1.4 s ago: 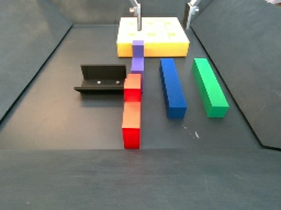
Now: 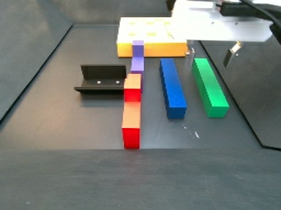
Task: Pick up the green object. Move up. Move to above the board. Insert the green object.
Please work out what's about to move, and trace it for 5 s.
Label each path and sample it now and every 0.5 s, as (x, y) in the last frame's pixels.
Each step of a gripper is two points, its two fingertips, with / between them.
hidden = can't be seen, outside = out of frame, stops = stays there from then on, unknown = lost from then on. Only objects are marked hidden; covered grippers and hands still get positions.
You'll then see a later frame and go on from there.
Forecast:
green rectangular bar: (210, 87) (210, 87) (209, 87) (208, 86) (208, 87) (210, 89) (216, 75) (235, 29) hidden hidden hidden
gripper: (190, 64)/(224, 65) (190, 75)/(222, 76) (190, 81)/(221, 82) (197, 81)/(211, 81) (199, 82)/(213, 82) (201, 82)/(215, 83) (205, 70)/(220, 70) (222, 21)/(241, 22) outside outside outside

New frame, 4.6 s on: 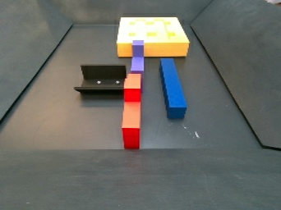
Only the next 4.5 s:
green rectangular bar: hidden hidden hidden hidden (171, 1) (167, 9) (165, 20) (164, 25) stops
gripper: outside outside outside outside outside (158, 5)/(169, 5) (158, 17)/(168, 16) (156, 22)/(167, 21) (156, 20)/(166, 20) (156, 24)/(166, 24)

